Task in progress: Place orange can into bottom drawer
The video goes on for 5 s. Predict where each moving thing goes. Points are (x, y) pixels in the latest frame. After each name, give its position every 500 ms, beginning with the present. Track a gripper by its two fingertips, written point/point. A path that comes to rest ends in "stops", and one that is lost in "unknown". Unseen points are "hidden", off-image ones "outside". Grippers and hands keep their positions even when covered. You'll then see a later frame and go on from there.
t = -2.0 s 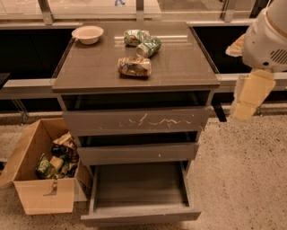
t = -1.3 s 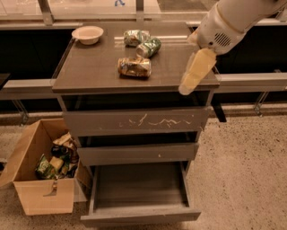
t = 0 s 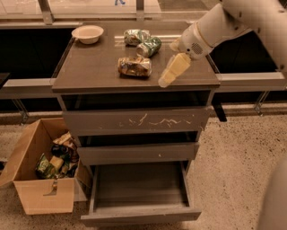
crumpled orange can: (135, 67) (135, 67) (135, 67) (135, 67) (133, 67) (132, 70) (129, 77) (129, 84) (132, 103) (146, 134) (154, 150)
robot gripper with yellow fingers: (162, 84)/(171, 46) (155, 77)/(166, 44) (146, 76)/(158, 46) (139, 77)/(150, 49) (136, 76)/(143, 55) (135, 77)/(138, 63) (134, 85)/(138, 70) (134, 92)/(138, 76) (137, 111)/(141, 94) (152, 142)/(154, 126) (160, 158)/(161, 142)

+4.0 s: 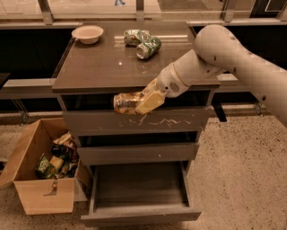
crumpled orange can: (132, 103) (146, 134) (154, 150) (159, 159) (164, 168) (166, 172) (168, 176) (164, 181) (162, 188) (160, 189) (159, 189)
robot gripper with yellow fingers: (137, 111)/(141, 94) (152, 142)/(154, 126) (160, 158)/(161, 142) (165, 166)/(166, 152) (169, 174)/(171, 161) (170, 178)/(172, 166) (171, 182)/(172, 171) (167, 188)/(169, 177) (165, 195)/(167, 185) (163, 196)/(165, 186) (162, 196)/(164, 186)

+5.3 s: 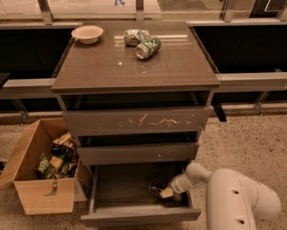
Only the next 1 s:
robot gripper with yellow fingers: (162, 195)/(164, 186) (163, 197)/(166, 184) (165, 199)/(169, 182)

